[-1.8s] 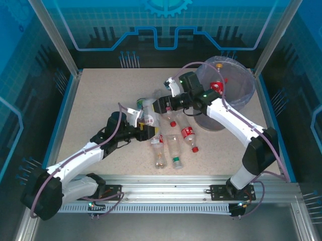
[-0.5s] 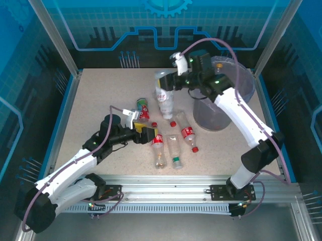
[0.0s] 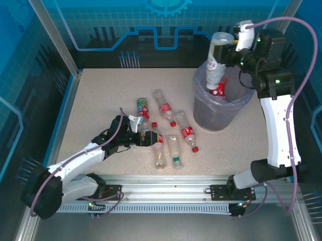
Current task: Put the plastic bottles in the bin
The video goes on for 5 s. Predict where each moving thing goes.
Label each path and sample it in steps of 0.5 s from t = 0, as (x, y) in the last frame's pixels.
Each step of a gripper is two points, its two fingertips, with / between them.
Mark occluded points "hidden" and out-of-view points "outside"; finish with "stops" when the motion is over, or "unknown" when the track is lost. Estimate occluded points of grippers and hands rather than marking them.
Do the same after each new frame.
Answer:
clear bottle with white label: (217, 61) (225, 78) (219, 87) (221, 88) (228, 91) (235, 95) (234, 96) hidden hidden hidden hidden
large red-capped cola bottle: (158, 146) (158, 146) (158, 146) (158, 146) (158, 146) (158, 146) (158, 146) (158, 146) (157, 145) (154, 126) (159, 115)
grey bin with plastic liner: (222, 93) (222, 93) (222, 93) (223, 94) (224, 95) (224, 96) (224, 96) (224, 96) (224, 96) (220, 100) (220, 103)
yellow-capped bottle with red label: (217, 84) (217, 84) (217, 85) (218, 86) (220, 88) (221, 88) (219, 88) (219, 88) (219, 88) (218, 93) (219, 96)
robot's left gripper: (146, 137)/(158, 137) (145, 140)/(158, 140) (144, 141)/(157, 140) (143, 141)/(157, 141) (143, 142)/(157, 142) (144, 149)/(159, 149) (148, 153)/(164, 153) (150, 155)/(164, 157) (152, 155)/(161, 156) (152, 137)/(159, 138) (156, 127)/(163, 129)
robot's right gripper: (215, 47)/(226, 45) (223, 64)/(233, 63) (216, 78)/(225, 77) (210, 79)/(218, 78) (232, 74)/(243, 74) (229, 86)/(241, 87) (227, 78)/(245, 79) (217, 81)/(235, 80) (202, 98)/(218, 97) (184, 107)/(198, 103) (187, 98)/(203, 92)

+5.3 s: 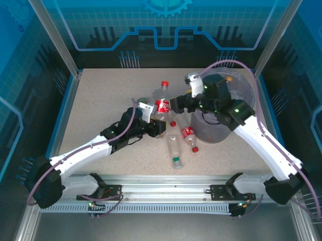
large red-capped cola bottle: (162, 109) (161, 105) (162, 104) (182, 72) (214, 64) (220, 79) (212, 88) (212, 90) stops
robot's left gripper: (160, 122)/(166, 123) (162, 117)/(167, 120) (162, 116)/(168, 119) (155, 117)/(167, 124) (165, 113)/(176, 117) (186, 104)/(196, 108) (191, 106)/(200, 110) stops
robot's right gripper: (172, 101)/(186, 94) (157, 99)/(168, 95) (158, 97)/(165, 95) (168, 70)/(175, 67) (231, 48)/(242, 47) (217, 77)/(225, 77) (209, 83)/(217, 84) (207, 85)/(216, 86) (211, 80)/(226, 81) (209, 89)/(217, 89) (209, 86)/(220, 86)

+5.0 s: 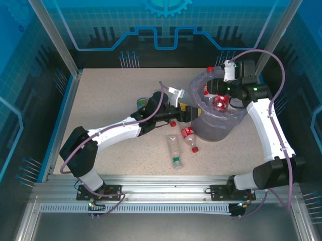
bottle with red and green label: (143, 115) (143, 115) (143, 115) (143, 114) (143, 111) (144, 104) (144, 98) (148, 95) (159, 96) (162, 93) (187, 71)
robot's left gripper: (190, 107)/(200, 111) (169, 93)/(182, 97) (129, 118)/(145, 114) (132, 127)/(148, 122) (133, 127)/(144, 124) (138, 123)/(146, 121) (138, 116)/(144, 115) (146, 114)/(152, 115) (155, 115)/(161, 117) (156, 114)/(162, 116) (157, 106)/(170, 113)
robot's right gripper: (209, 86)/(220, 85) (215, 78)/(229, 77) (217, 91)/(236, 89) (217, 104)/(236, 101) (214, 103)/(233, 101) (207, 101)/(224, 98) (202, 98)/(218, 95) (179, 90)/(195, 84) (164, 84)/(179, 83) (162, 84)/(171, 83) (178, 60)/(186, 59)

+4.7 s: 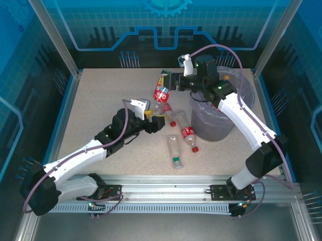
bottle with red and green label: (162, 92) (205, 58) (235, 75) (238, 90) (233, 100) (233, 107) stops
clear bottle with green neck band: (175, 151) (175, 151) (175, 151) (175, 151) (175, 151) (175, 151) (175, 151) (175, 151) (175, 151) (172, 150) (165, 143)
robot's left gripper: (154, 112)/(165, 117) (165, 102)/(177, 109) (183, 101)/(195, 106) (187, 103)/(200, 108) (187, 103)/(200, 108) (187, 104)/(199, 108) (179, 100)/(193, 105) (157, 137)/(173, 136) (164, 156)/(181, 157) (165, 157)/(178, 158) (163, 152)/(171, 153)
robot's right gripper: (162, 81)/(171, 80) (209, 46)/(220, 45) (248, 59)/(262, 60) (239, 76)/(251, 76) (229, 94)/(240, 94) (227, 89)/(244, 89) (227, 80)/(245, 80) (224, 82)/(241, 82) (222, 85)/(241, 85) (222, 86)/(240, 86) (219, 87)/(237, 86)

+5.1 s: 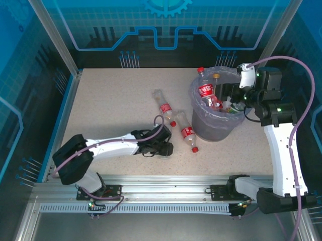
clear bottle with green neck band: (164, 141) (159, 116) (171, 108) (174, 106) (178, 98) (233, 66) (241, 91) (237, 93) (230, 95) stops
robot's left gripper: (161, 149)/(169, 150) (159, 122)/(166, 125) (170, 115)/(175, 119) (172, 114)/(178, 118) (169, 111)/(181, 120) (174, 104)/(186, 111) (187, 101)/(200, 106) (186, 104)/(199, 109) (186, 104)/(200, 108) (186, 104)/(200, 108) (165, 100)/(180, 99)
robot's right gripper: (218, 88)/(235, 86) (193, 94)/(208, 88) (173, 94)/(187, 89) (168, 92)/(179, 90) (171, 87)/(179, 85) (235, 53)/(249, 52) (238, 74)/(251, 73) (231, 83)/(243, 82) (223, 91)/(236, 90) (222, 86)/(241, 85) (225, 85)/(241, 85)

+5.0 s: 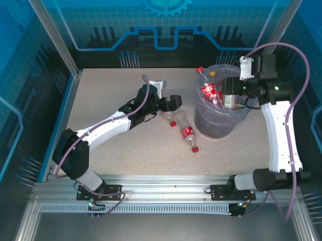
small red-capped cola bottle: (164, 107) (164, 107) (163, 107) (162, 106) (160, 102) (160, 100) (165, 102) (165, 101) (176, 94) (230, 62) (236, 66)
robot's left gripper: (165, 100)/(180, 99) (155, 116)/(169, 111) (157, 116)/(171, 110) (159, 115)/(168, 112) (157, 111)/(165, 110) (157, 110)/(164, 112) (162, 112)/(168, 115) (162, 111)/(168, 115) (157, 110)/(169, 117) (163, 102)/(176, 106) (184, 101)/(197, 103)
robot's right gripper: (225, 86)/(241, 85) (224, 90)/(242, 88) (222, 94)/(240, 92) (222, 95)/(240, 93) (207, 94)/(222, 90) (175, 85)/(191, 81) (164, 82)/(178, 80) (164, 81)/(173, 80) (166, 77)/(175, 75) (227, 38)/(243, 34) (241, 48)/(257, 46)

